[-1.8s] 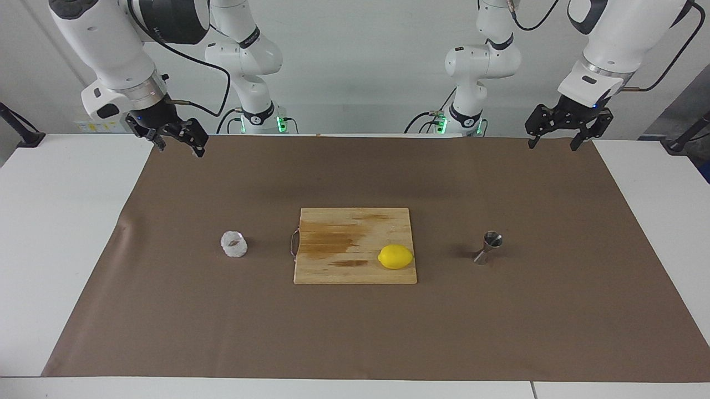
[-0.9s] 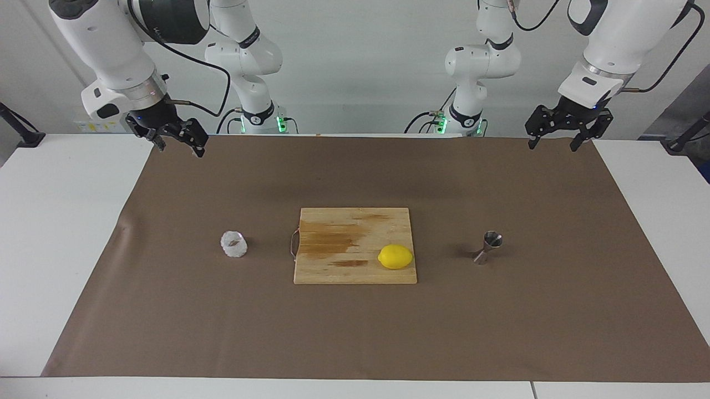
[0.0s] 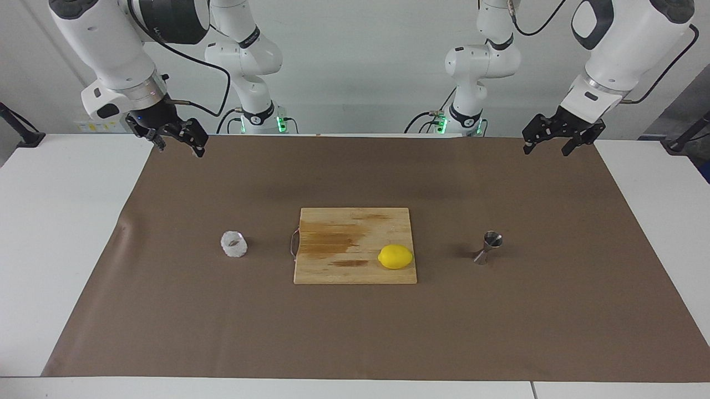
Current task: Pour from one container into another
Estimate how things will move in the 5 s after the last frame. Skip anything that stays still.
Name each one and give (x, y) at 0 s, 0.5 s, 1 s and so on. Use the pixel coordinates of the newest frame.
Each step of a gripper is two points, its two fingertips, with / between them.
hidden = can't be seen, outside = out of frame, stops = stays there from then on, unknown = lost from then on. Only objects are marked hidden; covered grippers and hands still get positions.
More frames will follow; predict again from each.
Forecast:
robot's left gripper: (529, 151)/(565, 153) (532, 170)/(558, 169) (525, 181)/(540, 171) (521, 192)/(526, 170) (515, 206)/(517, 182) (513, 211)/(512, 186) (508, 212)/(507, 186) (504, 222)/(504, 195) (505, 233)/(503, 205) (510, 250)/(505, 219) (506, 254)/(502, 223)

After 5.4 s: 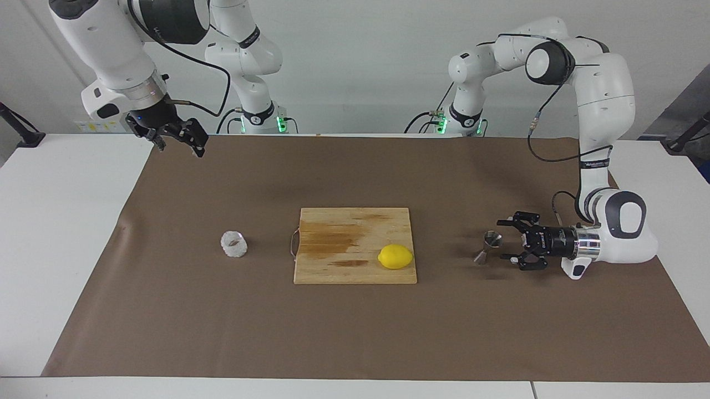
metal jigger: (488, 247) (488, 247) (488, 247) (488, 247) (488, 247) (488, 247) (487, 247) (486, 247) (484, 246) (476, 241) (449, 227)
robot's left gripper: (502, 256)/(499, 225) (495, 254)/(492, 225) (491, 255)/(489, 226) (494, 255)/(491, 226) (496, 255)/(493, 227) (495, 253)/(491, 228) (493, 252)/(490, 230) (491, 249)/(489, 233) (490, 248)/(489, 233) (484, 245)/(482, 230) (455, 226)/(456, 211)

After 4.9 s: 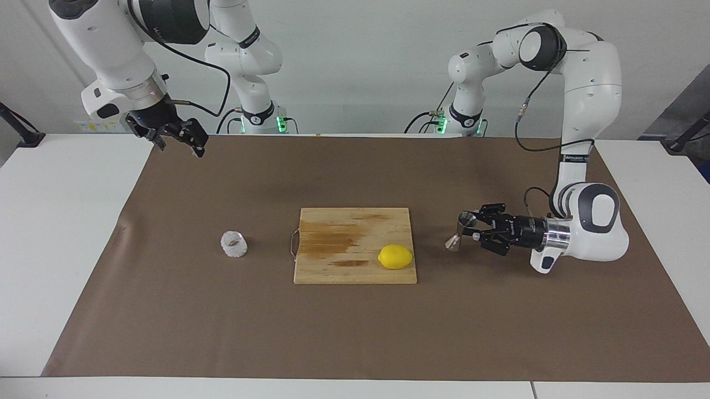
metal jigger: (460, 229) (416, 220) (380, 220) (353, 215) (338, 217) (329, 217) (322, 215) (318, 214) (318, 219) stops
robot's left gripper: (465, 231)/(464, 216) (418, 219)/(420, 204) (378, 222)/(380, 207) (351, 215)/(355, 201) (334, 216)/(339, 203) (324, 217)/(330, 205) (317, 215)/(323, 202) (312, 214)/(319, 202) (313, 221)/(320, 208) stops

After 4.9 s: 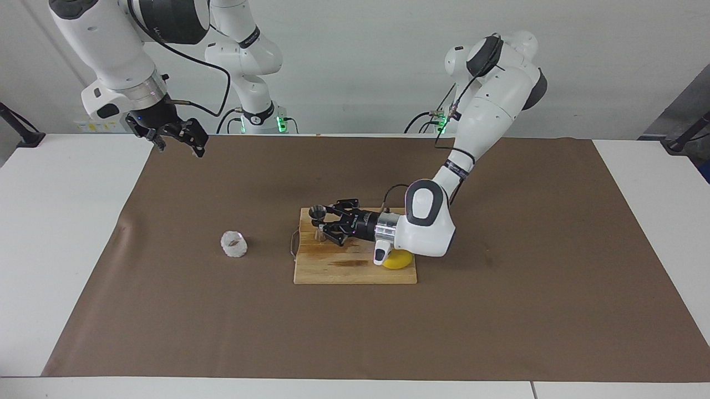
robot's left gripper: (313, 224)/(320, 211) (313, 224)/(319, 211) (312, 224)/(320, 209) (312, 228)/(324, 205) (312, 228)/(324, 203) (313, 226)/(325, 201) (333, 221)/(344, 197) (372, 217)/(384, 195) (414, 217)/(430, 198) (439, 202)/(460, 189) (471, 177)/(500, 167)
robot's right gripper: (164, 148)/(201, 153) (164, 148)/(201, 153) (164, 148)/(201, 153) (164, 148)/(201, 153) (164, 148)/(201, 153) (164, 148)/(201, 153) (160, 143)/(197, 149) (159, 139)/(196, 145) (162, 138)/(201, 139) (164, 146)/(197, 125) (169, 167)/(190, 142)

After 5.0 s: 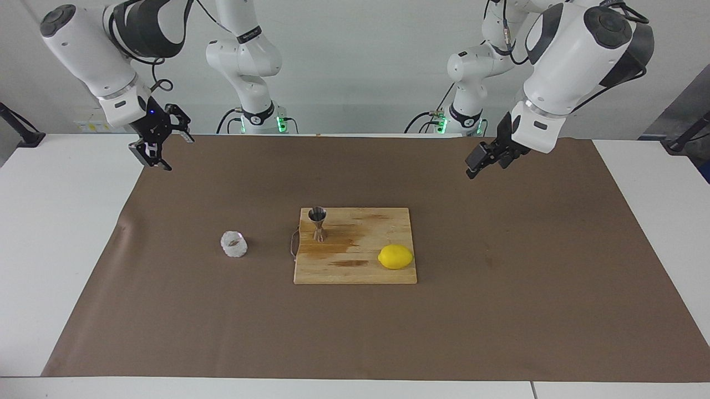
small clear glass: (234, 244) (234, 244) (234, 244) (234, 244) (234, 244) (234, 244) (234, 244) (234, 244) (243, 239) (284, 217) (303, 211)
robot's left gripper: (473, 175)/(503, 166) (514, 165)/(548, 157) (537, 157)/(572, 151) (522, 160)/(558, 156) (525, 157)/(562, 157) (533, 157)/(570, 156) (536, 159)/(572, 158) (531, 159)/(568, 158) (538, 160)/(574, 158) stops
robot's right gripper: (170, 170)/(191, 144) (175, 225)/(194, 199) (193, 244)/(208, 216) (206, 243)/(215, 214) (219, 253)/(228, 225) (227, 258)/(234, 230) (234, 259)/(241, 231) (240, 257)/(244, 241) (248, 254)/(251, 239) (289, 230)/(292, 214) (299, 226)/(301, 210)

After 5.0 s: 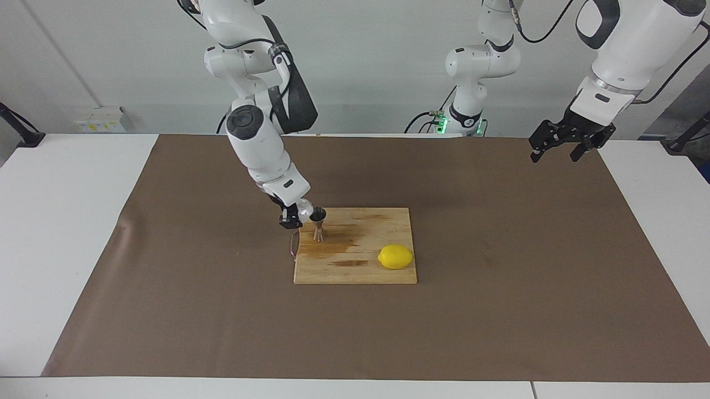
small clear glass: (303, 211) (299, 211) (298, 210) (296, 207) (295, 206) (297, 206) (297, 206) (299, 206) (300, 206) (301, 205) (286, 204)

